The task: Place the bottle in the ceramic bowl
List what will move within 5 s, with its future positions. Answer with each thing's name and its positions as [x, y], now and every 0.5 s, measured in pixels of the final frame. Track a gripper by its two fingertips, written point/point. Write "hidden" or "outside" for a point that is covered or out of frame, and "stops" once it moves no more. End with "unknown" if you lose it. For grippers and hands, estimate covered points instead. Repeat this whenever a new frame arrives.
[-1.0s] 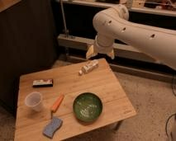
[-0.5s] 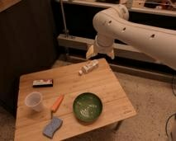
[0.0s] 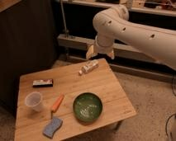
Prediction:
robot's right gripper: [88, 58]/[110, 57] [88, 58]/[110, 57] [88, 58]/[110, 57] [88, 54]/[109, 56] [92, 48]/[110, 54] [95, 45]/[112, 54] [93, 54]/[107, 61] [88, 57]/[103, 63] [85, 58]/[99, 63] [83, 59]/[97, 64] [83, 62]/[96, 66]

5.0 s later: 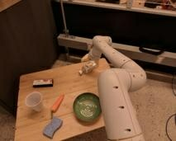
clear plastic bottle: [89, 67] [89, 67] [89, 67] [88, 67] [89, 71] [92, 83] [93, 95] [95, 101] [96, 104] [96, 105] [90, 106]
robot's right gripper: [83, 62]/[96, 66] [83, 65]/[96, 69] [84, 67]/[92, 70] [87, 67]/[88, 68] [86, 71]/[87, 71] [92, 84]/[93, 84] [92, 95]/[93, 95] [93, 100]/[95, 100] [91, 106]/[101, 101] [88, 107]/[106, 100] [89, 105]/[108, 99]

